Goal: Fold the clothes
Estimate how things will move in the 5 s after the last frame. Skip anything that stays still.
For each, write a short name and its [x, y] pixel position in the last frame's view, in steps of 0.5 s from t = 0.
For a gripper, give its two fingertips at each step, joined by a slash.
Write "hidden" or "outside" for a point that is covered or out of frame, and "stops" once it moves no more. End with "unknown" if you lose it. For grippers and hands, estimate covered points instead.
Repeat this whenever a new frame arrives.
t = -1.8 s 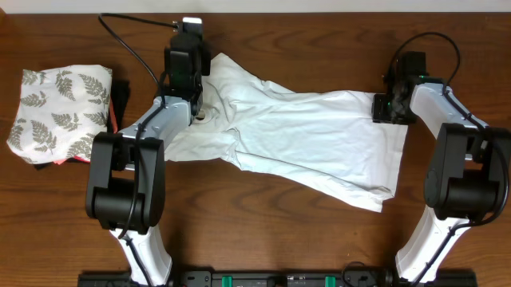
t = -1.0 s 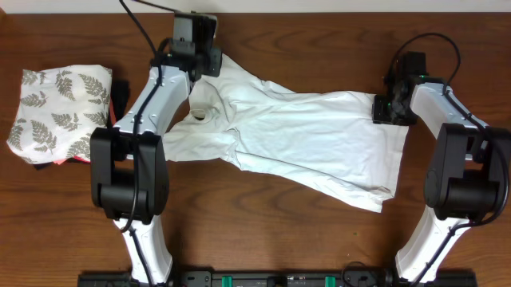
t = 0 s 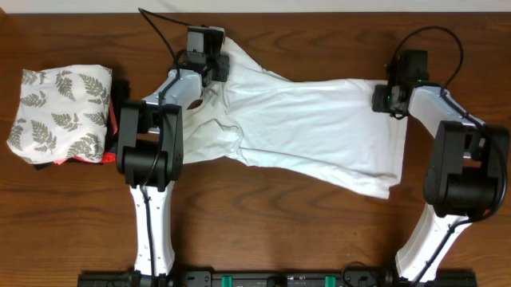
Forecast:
white t-shirt: [290, 123] [289, 110] [290, 106] [291, 106] [291, 106] [291, 106] [291, 106] [291, 106] [288, 108] [281, 125] [281, 126]
robot's left gripper: [217, 60]/[218, 60] [216, 54]/[216, 54] [208, 53]/[209, 53] [208, 55]/[209, 55] [208, 55]/[209, 55] [208, 55]/[209, 55] [208, 55]/[208, 55] [207, 55]/[207, 55] [206, 54]/[207, 54] [201, 47]/[202, 47] [201, 49]/[201, 49]
robot's right gripper: [376, 99]/[389, 100] [371, 71]/[390, 73] [361, 81]/[394, 83] [305, 80]/[306, 80] [248, 117]/[248, 117] [244, 147]/[244, 147] [236, 149]/[236, 149] [244, 131]/[244, 131] [247, 146]/[247, 146] [244, 172]/[244, 172] [241, 160]/[244, 159]

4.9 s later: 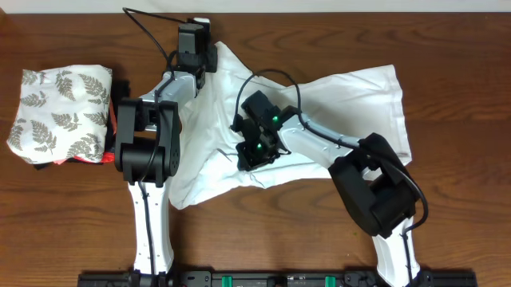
white t-shirt: [280, 126] [283, 126] [284, 126] [284, 126] [284, 126] [282, 127] [278, 130] [273, 132] stops
robot's left gripper: [201, 48]/[202, 48] [191, 35]/[192, 35] [214, 93]/[214, 93] [215, 126]/[216, 126] [212, 158]/[213, 157] [208, 188]/[209, 188] [175, 196]/[175, 195] [174, 180]/[174, 179] [212, 88]/[213, 88] [247, 104]/[247, 104] [248, 112]/[249, 112]
robot's right gripper: [239, 167]/[241, 166] [300, 93]/[308, 93] [309, 113]/[317, 113] [363, 107]/[373, 108] [368, 121]/[378, 123] [367, 126]/[377, 127] [370, 125]/[381, 126] [375, 122]/[385, 123] [369, 82]/[385, 83] [365, 75]/[382, 77] [366, 77]/[384, 79]

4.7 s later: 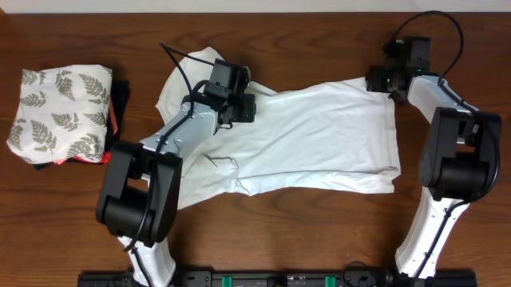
white t-shirt: [271, 133] [271, 133] [274, 130] [277, 127] [279, 124] stops
robot's left gripper: [249, 107]/[249, 107] [248, 112]/[249, 112] [248, 112]/[249, 112] [248, 113]/[249, 113] [247, 115]/[248, 115] [250, 101]/[251, 101] [225, 61]/[226, 61] [233, 68]/[233, 68] [240, 79]/[241, 79] [230, 59]/[230, 59] [227, 61]/[228, 61]
robot's right gripper: [366, 77]/[384, 79] [366, 77]/[384, 79] [362, 74]/[379, 74] [356, 89]/[367, 89] [359, 70]/[374, 70] [359, 75]/[378, 75] [340, 79]/[358, 77] [296, 108]/[313, 102] [297, 112]/[313, 107] [300, 119]/[315, 116] [300, 120]/[315, 117]

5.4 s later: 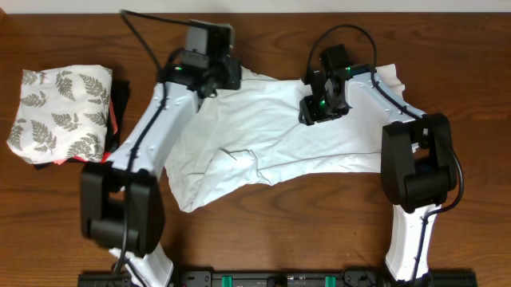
white t-shirt: [282, 125] [282, 125] [282, 121] [283, 117] [283, 116] [283, 116] [284, 115] [285, 114] [285, 112] stops
robot's left gripper: [234, 69]/[235, 69] [243, 92]/[244, 92] [243, 80]/[243, 80] [237, 72]/[238, 72] [231, 86]/[232, 86] [232, 83]/[233, 83] [232, 83]/[233, 83] [232, 82]/[233, 82] [231, 77]/[242, 77] [231, 68]/[246, 68] [198, 61]/[216, 60]
robot's right gripper: [299, 120]/[315, 117] [300, 120]/[315, 117] [300, 120]/[315, 118] [300, 120]/[315, 117] [313, 107]/[334, 104] [320, 96]/[344, 92] [361, 64]/[370, 63] [357, 77]/[367, 77] [364, 67]/[378, 68] [368, 68]/[384, 70] [371, 77]/[394, 80]

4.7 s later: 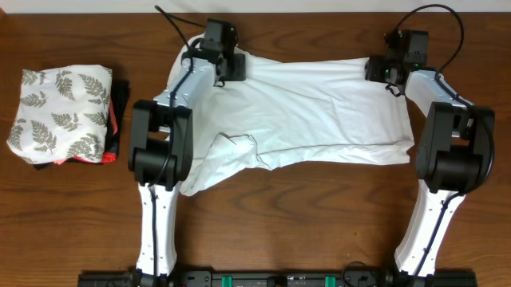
robot's left gripper: [225, 67]/[241, 67] [186, 57]/[209, 57] [171, 119]/[197, 119] [170, 153]/[196, 153] [185, 173]/[209, 175] [187, 169]/[210, 171] stops
robot's right gripper: [367, 68]/[384, 70] [387, 72]/[417, 76] [393, 121]/[429, 130] [385, 151]/[421, 164] [375, 154]/[405, 164] [384, 153]/[417, 164] [380, 159]/[408, 167] [387, 159]/[415, 167] [393, 142]/[424, 153] [392, 144]/[417, 152] [399, 149]/[399, 149]

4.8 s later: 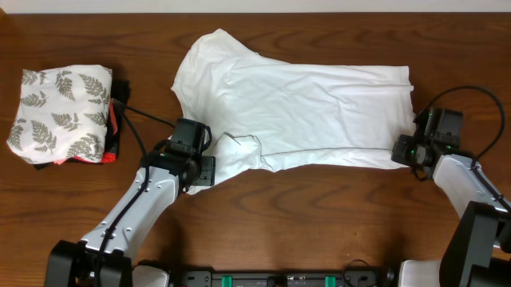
white t-shirt: [283, 112] [283, 111] [283, 110] [283, 110] [283, 110] [283, 110] [283, 110] [283, 110] [284, 108] [287, 103] [289, 100]
robot's left gripper: [187, 169]/[210, 171] [187, 166]/[211, 168] [188, 166]/[210, 167] [187, 170]/[209, 171] [186, 181]/[205, 183] [193, 190]/[211, 192] [200, 186]/[207, 187] [200, 186]/[201, 186] [199, 166]/[200, 166] [200, 140]/[201, 140] [197, 126]/[198, 126]
robot's right gripper: [401, 149]/[402, 149] [401, 139]/[401, 139] [404, 136]/[404, 136] [405, 136]/[405, 136] [405, 136]/[405, 136] [405, 136]/[405, 136] [405, 137]/[405, 137] [405, 137]/[405, 137] [405, 136]/[405, 136] [410, 130]/[410, 130] [408, 134]/[408, 134]

